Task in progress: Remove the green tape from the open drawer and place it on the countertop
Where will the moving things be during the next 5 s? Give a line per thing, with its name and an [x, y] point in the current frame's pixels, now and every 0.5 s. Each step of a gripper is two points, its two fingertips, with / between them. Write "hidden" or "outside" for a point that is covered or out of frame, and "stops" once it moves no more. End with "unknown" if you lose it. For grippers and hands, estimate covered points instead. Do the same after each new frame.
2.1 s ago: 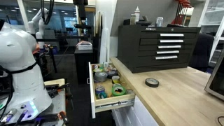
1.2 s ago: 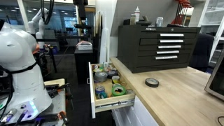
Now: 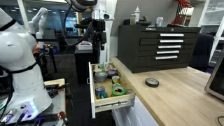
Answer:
gripper: [103, 50]/[98, 48] [104, 53]/[99, 51] [108, 57]/[102, 55] [113, 66]/[107, 62] [113, 70]/[107, 66] [113, 70]/[107, 66] [113, 70]/[107, 66] [113, 72]/[107, 68] [115, 76]/[108, 72] [115, 81]/[108, 77] [115, 83]/[109, 79]

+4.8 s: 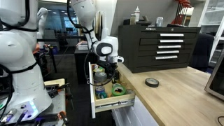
green tape roll: [119, 91] [119, 91] [119, 91] [119, 91] [119, 91] [119, 91] [118, 91] [118, 91] [117, 91] [119, 86] [123, 81]
gripper: [115, 83]/[108, 79] [115, 84]/[108, 80] [113, 87]/[106, 83] [114, 89]/[107, 84] [117, 89]/[110, 85] [116, 91]/[109, 88] [115, 92]/[112, 90] [115, 91]/[113, 90] [114, 90]/[112, 89] [115, 83]/[113, 82] [119, 80]/[117, 79]

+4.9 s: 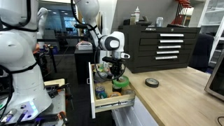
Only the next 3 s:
green tape roll: [121, 81] [134, 77] [148, 72] [154, 82] [155, 86] stops
gripper: [118, 81]/[115, 80] [131, 71]/[129, 71] [142, 72]/[140, 72] [149, 82]/[146, 81] [152, 83]/[146, 82] [152, 76]/[141, 74] [143, 72]/[132, 70]

